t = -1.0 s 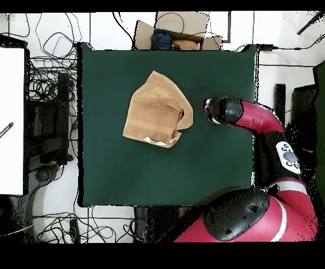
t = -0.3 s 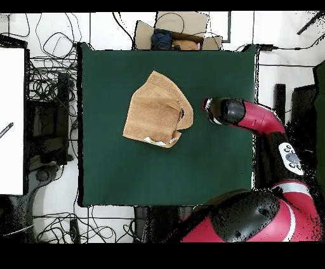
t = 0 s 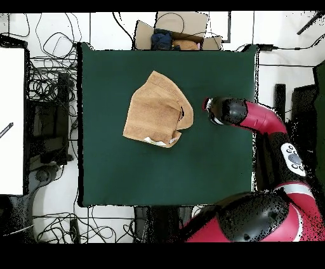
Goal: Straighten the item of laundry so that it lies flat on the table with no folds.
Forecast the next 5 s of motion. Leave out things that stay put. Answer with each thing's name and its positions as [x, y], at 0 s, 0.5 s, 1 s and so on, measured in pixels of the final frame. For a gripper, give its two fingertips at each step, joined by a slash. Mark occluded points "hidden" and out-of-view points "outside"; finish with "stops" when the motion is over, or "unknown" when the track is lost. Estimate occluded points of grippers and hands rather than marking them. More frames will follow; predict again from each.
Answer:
gripper: [207, 103]/[216, 105] [208, 102]/[216, 105] [207, 104]/[215, 106] [220, 110]/[229, 112] [231, 114]/[240, 115] [226, 117]/[235, 117] [217, 120]/[225, 120] [208, 120]/[215, 121] [201, 117]/[208, 118] [198, 115]/[206, 115] [199, 113]/[206, 113]

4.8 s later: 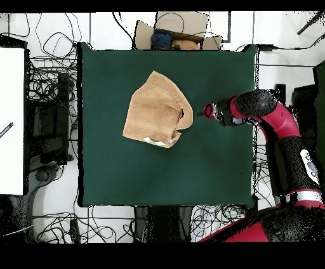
gripper: [199, 114]/[206, 115] [198, 111]/[206, 112] [194, 113]/[201, 113] [191, 113]/[198, 113] [188, 109]/[195, 110] [188, 108]/[195, 109] [188, 107]/[195, 108] [186, 106]/[193, 107] [184, 107]/[190, 108] stops

